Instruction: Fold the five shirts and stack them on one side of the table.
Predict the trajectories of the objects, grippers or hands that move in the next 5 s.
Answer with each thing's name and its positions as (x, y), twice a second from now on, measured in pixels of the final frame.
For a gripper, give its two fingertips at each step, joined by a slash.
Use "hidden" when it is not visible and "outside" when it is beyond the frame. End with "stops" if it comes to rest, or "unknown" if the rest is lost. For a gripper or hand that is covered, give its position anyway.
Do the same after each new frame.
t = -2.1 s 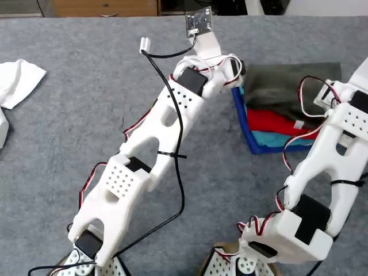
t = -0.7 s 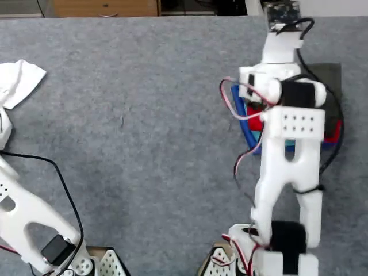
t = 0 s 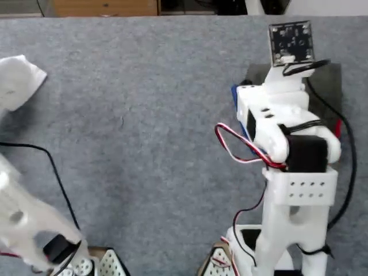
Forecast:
white T-shirt with cartoon print: (7, 98) (71, 137) (90, 149) (92, 151) (92, 151) (92, 151) (92, 151) (86, 156) (86, 161) (88, 166) (90, 171)
left gripper: outside (100, 162)/(106, 163) (42, 172)/(54, 161) (6, 184)/(19, 166) (5, 183)/(19, 169) (14, 177)/(22, 170) (17, 175)/(22, 171) (3, 177)/(7, 173) (1, 182)/(5, 177) (3, 187)/(7, 182) (5, 192)/(9, 187)
right gripper: (247, 84)/(275, 87) (246, 86)/(273, 87) (242, 89)/(267, 88) (227, 100)/(248, 95) (222, 102)/(242, 97) (222, 102)/(241, 97) (219, 102)/(238, 96) (155, 114)/(172, 106) (136, 127)/(150, 120) (132, 141)/(142, 135) (128, 154)/(135, 151)

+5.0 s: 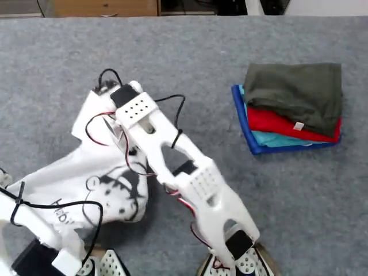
white T-shirt with cartoon print: (90, 171) (97, 190) (101, 191) (101, 191) (101, 191) (101, 191) (101, 191) (103, 187) (104, 190) stops
left gripper: (5, 192)/(9, 187) (5, 194)/(9, 189) (7, 196)/(11, 191) (12, 199)/(16, 194) (16, 202)/(21, 197) (17, 201)/(22, 197) (16, 199)/(21, 195) (16, 198)/(21, 193) stops
right gripper: (128, 154)/(135, 151) (154, 182)/(160, 177) (150, 154)/(164, 144) (136, 141)/(149, 130) (121, 127)/(133, 117) (119, 128)/(127, 119) (122, 126)/(127, 121) (133, 115)/(137, 111) (148, 140)/(154, 135) (148, 137)/(160, 128) (149, 134)/(165, 122)

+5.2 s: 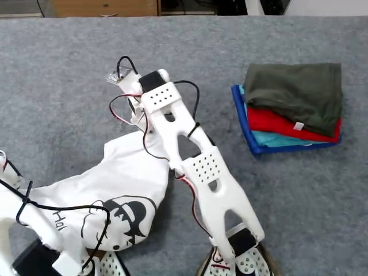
white T-shirt with cartoon print: (104, 190) (104, 190) (104, 190) (104, 190) (104, 190) (105, 189) (96, 175) (87, 161) (78, 147) (92, 116) (120, 132)
right gripper: (149, 133)/(167, 119) (151, 135)/(172, 120) (150, 124)/(170, 110) (152, 136)/(173, 121) (146, 135)/(168, 120) (150, 137)/(158, 133) (142, 110)/(150, 106) (135, 84)/(142, 79) (127, 57)/(135, 52) (170, 12)/(184, 10) (200, 5)/(221, 6)

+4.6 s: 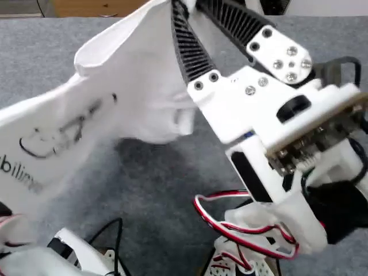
white T-shirt with cartoon print: (95, 109) (127, 138) (125, 137) (123, 136) (121, 135) (108, 139) (93, 133) (79, 125) (76, 125) (81, 133) (86, 146)
right gripper: (178, 3)/(194, 1) (206, 5)/(228, 7) (202, 10)/(224, 10) (199, 16)/(220, 13) (195, 21)/(216, 16) (172, 12)/(192, 7) (124, 17)/(138, 12) (93, 20)/(104, 14) (90, 20)/(100, 14) (98, 42)/(107, 37) (112, 76)/(119, 72)

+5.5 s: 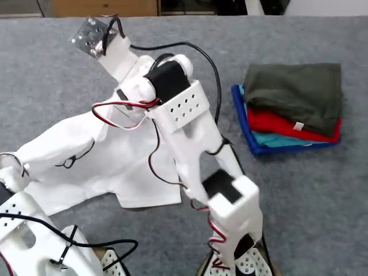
left gripper: (17, 175)/(22, 171) (19, 184)/(23, 180) (20, 193)/(25, 188) (21, 202)/(26, 197) (18, 206)/(24, 201) (20, 211)/(30, 202) (20, 211)/(30, 202) (20, 211)/(30, 202) (20, 211)/(30, 202) (15, 203)/(26, 192) (10, 196)/(22, 182)
right gripper: (125, 111)/(132, 107) (139, 137)/(145, 133) (153, 163)/(158, 159) (166, 190)/(171, 185) (168, 191)/(173, 186) (170, 195)/(175, 190) (171, 199)/(178, 192) (174, 201)/(183, 191) (174, 202)/(185, 190) (168, 188)/(180, 176) (163, 175)/(175, 163)

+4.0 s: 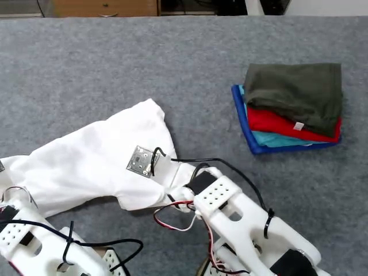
left gripper: (20, 211)/(30, 202) (15, 203)/(26, 192) (10, 196)/(22, 182) (5, 188)/(17, 173) (0, 179)/(10, 165) (5, 178)/(16, 165) (9, 178)/(20, 164) (14, 185)/(25, 173) (20, 201)/(31, 190) (19, 207)/(30, 196) (9, 215)/(20, 203)
right gripper: (174, 202)/(185, 190) (168, 188)/(180, 176) (163, 175)/(175, 163) (155, 150)/(168, 139) (145, 110)/(158, 101) (159, 112)/(166, 105) (157, 108)/(167, 100) (151, 115)/(163, 107) (150, 128)/(161, 120) (155, 123)/(166, 115) (147, 134)/(159, 125)

